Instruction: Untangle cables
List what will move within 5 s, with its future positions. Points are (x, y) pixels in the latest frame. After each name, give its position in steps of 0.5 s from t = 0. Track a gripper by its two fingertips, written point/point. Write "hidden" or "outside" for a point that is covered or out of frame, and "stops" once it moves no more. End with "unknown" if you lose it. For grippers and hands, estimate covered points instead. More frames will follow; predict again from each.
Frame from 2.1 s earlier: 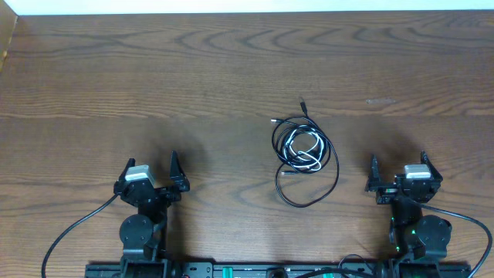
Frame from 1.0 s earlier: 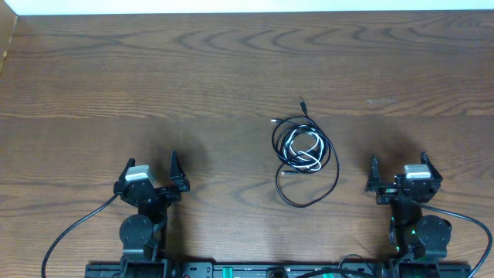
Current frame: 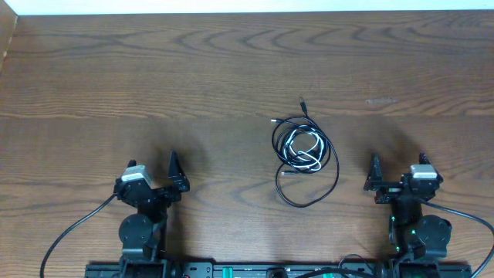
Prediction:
robot's left gripper: (135, 162)/(174, 155) (136, 156)/(174, 146) (148, 164)/(187, 152) (161, 141)/(200, 134) (200, 137)/(239, 146) (201, 138)/(239, 146) (202, 134)/(240, 142) (209, 123)/(247, 132) stops
robot's right gripper: (373, 155)/(417, 155) (373, 154)/(416, 153) (363, 142)/(403, 141) (352, 127)/(392, 121) (322, 139)/(344, 131) (318, 141)/(337, 135) (326, 140)/(326, 140) (334, 88)/(337, 87) (322, 131)/(340, 126) (315, 144)/(326, 141) (320, 139)/(320, 139)

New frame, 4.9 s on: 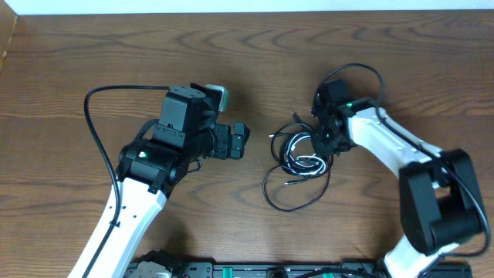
white cable: (303, 155) (294, 116) (298, 125) (296, 119) (295, 119) (291, 121) (284, 122) (276, 120) stops
long black cable: (299, 168) (295, 130) (297, 140) (291, 136) (288, 139) (280, 145) (251, 146) (202, 135) (201, 135) (186, 137) (191, 139)
black cable: (302, 148) (301, 112) (309, 123) (304, 118) (302, 118) (300, 123) (292, 128) (278, 126) stops
robot's left gripper: (212, 124)/(249, 133) (214, 127)/(251, 134) (215, 124)/(252, 131) (246, 125)/(278, 139) (282, 130)/(311, 153) (292, 137)/(294, 138) (209, 96)/(211, 97) (145, 85)/(146, 85) (141, 83)/(143, 82) (109, 92)/(110, 92) (118, 92)/(120, 91)
robot's right gripper: (323, 148)/(323, 148) (318, 109)/(318, 109) (302, 104)/(302, 104) (299, 92)/(299, 92) (295, 88)/(295, 88) (292, 90)/(292, 90) (300, 97)/(335, 102) (289, 109)/(320, 107) (285, 119)/(306, 119) (356, 116)/(356, 116) (295, 112)/(317, 103)

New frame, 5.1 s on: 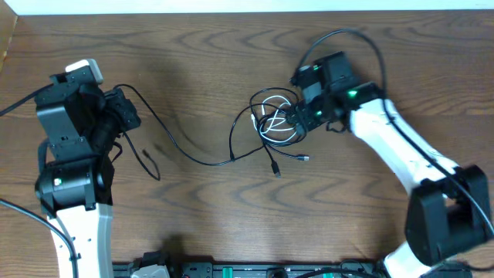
white cable: (276, 120) (289, 121) (381, 124) (392, 142) (372, 129) (364, 126) (360, 126) (360, 126) (360, 126) (359, 127) (339, 126)
long black cable: (192, 139) (194, 134) (210, 117) (193, 126) (219, 137) (232, 136) (239, 133) (239, 133) (239, 133) (238, 136) (226, 127)
black cable: (276, 125) (288, 118) (381, 122) (398, 141) (376, 126) (368, 124) (364, 124) (364, 124) (364, 124) (362, 124) (347, 128)
robot's left gripper: (119, 91)/(121, 91) (118, 86)/(120, 86) (82, 91)/(83, 90) (41, 92)/(43, 91) (102, 66)/(111, 58) (213, 103)/(236, 103) (261, 141)/(282, 160) (263, 153)/(278, 174) (260, 146)/(275, 167) (264, 166)/(265, 167) (216, 126)/(217, 127)
robot's right gripper: (288, 119)/(311, 107) (322, 118)/(322, 118) (426, 122)/(426, 122) (456, 143)/(456, 143) (407, 122)/(407, 122) (384, 120)/(384, 120) stops

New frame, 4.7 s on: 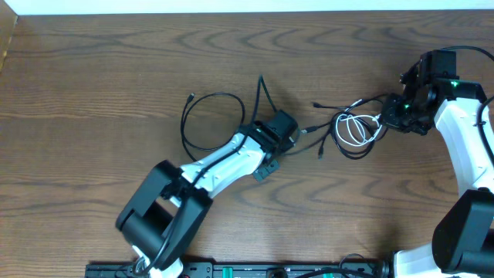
white cable: (357, 127) (326, 126) (324, 140) (325, 152) (336, 155) (336, 155) (335, 155) (334, 155) (332, 155) (328, 150) (322, 141)
long black cable: (238, 137) (218, 120) (194, 137) (177, 151) (185, 154) (185, 154) (185, 154) (185, 154) (185, 154) (184, 149) (188, 135)
black cable: (361, 124) (337, 130) (354, 140) (368, 148) (366, 145) (357, 138) (356, 137) (355, 136) (355, 135) (352, 132) (346, 135)
robot's left gripper: (257, 162)/(257, 163) (173, 111)/(175, 111) (117, 94)/(118, 93) (76, 92)/(77, 91) (155, 82)/(157, 81) (239, 125)/(252, 128) (270, 156)/(282, 162) (276, 159)/(286, 170) (274, 164)/(284, 175) (266, 160)/(267, 161) (238, 126)/(239, 126)
robot's right gripper: (384, 121)/(384, 121) (389, 125)/(389, 125) (420, 141)/(420, 141) (460, 155)/(460, 155) (395, 123)/(417, 136) (347, 132)/(378, 131) (339, 141)/(374, 140) (338, 144)/(358, 144) (342, 149)/(357, 150) (349, 141)/(363, 144) (370, 122)/(386, 127)

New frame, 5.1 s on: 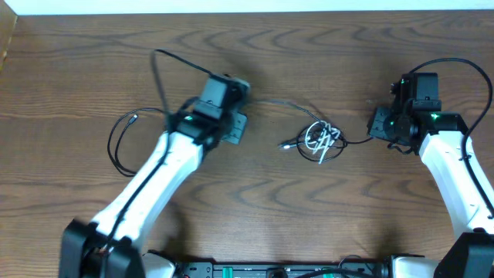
white cable: (321, 139) (284, 141) (280, 149) (265, 139) (255, 133) (251, 131) (239, 125) (253, 118) (305, 109) (327, 101) (309, 105)
long black cable: (189, 132) (193, 120) (194, 122) (189, 120) (186, 119) (188, 119) (192, 118) (201, 121) (214, 141) (221, 152) (219, 152)
black cable: (345, 136) (326, 142) (319, 149) (306, 143) (298, 136) (295, 129) (289, 124) (298, 122) (332, 131) (345, 139) (333, 147)
robot's left gripper: (232, 117)/(233, 118) (182, 86)/(183, 86) (185, 88)/(187, 88) (185, 88)/(187, 88) (189, 88)/(190, 88) (185, 78)/(187, 79) (198, 61)/(199, 61) (219, 47)/(220, 48) (183, 53)/(184, 53) (109, 47)/(110, 46) (179, 60)/(181, 60)
robot's right gripper: (370, 123)/(386, 128) (355, 141)/(368, 144) (343, 155)/(370, 161) (340, 143)/(371, 155) (287, 128)/(310, 120) (269, 129)/(288, 122) (255, 126)/(274, 119) (247, 121)/(261, 113) (299, 117)/(299, 117) (367, 103)/(367, 103) (320, 103)/(320, 103)

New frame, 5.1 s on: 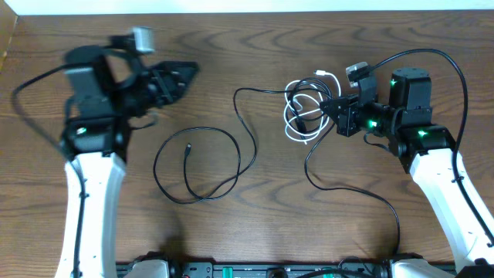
white cable: (308, 108) (311, 108) (309, 110) (311, 109) (323, 111) (321, 116) (303, 111) (285, 105) (281, 104) (278, 106) (277, 106)
long black cable: (218, 152) (218, 152) (218, 152) (225, 144) (237, 123) (232, 103) (225, 103) (218, 104) (214, 102) stops
black cable: (332, 148) (333, 148) (332, 149) (333, 149) (341, 152) (342, 157) (330, 151) (319, 146) stops
robot's left gripper: (199, 69)/(206, 68) (279, 104)/(293, 113) (283, 86)/(302, 84) (284, 68)/(286, 68) (282, 28)/(283, 28) outside (206, 1)/(206, 1) (216, 60)/(216, 60) (210, 55)/(211, 54) stops
robot's right gripper: (322, 105)/(322, 105) (324, 105)/(324, 105) (322, 106)/(322, 106) (322, 107)/(322, 107) (342, 109)/(342, 109) (342, 121)/(355, 123) (332, 116)/(340, 115) (315, 117)/(329, 114) (303, 112)/(315, 111) (298, 102)/(308, 103) (295, 102)/(302, 103)

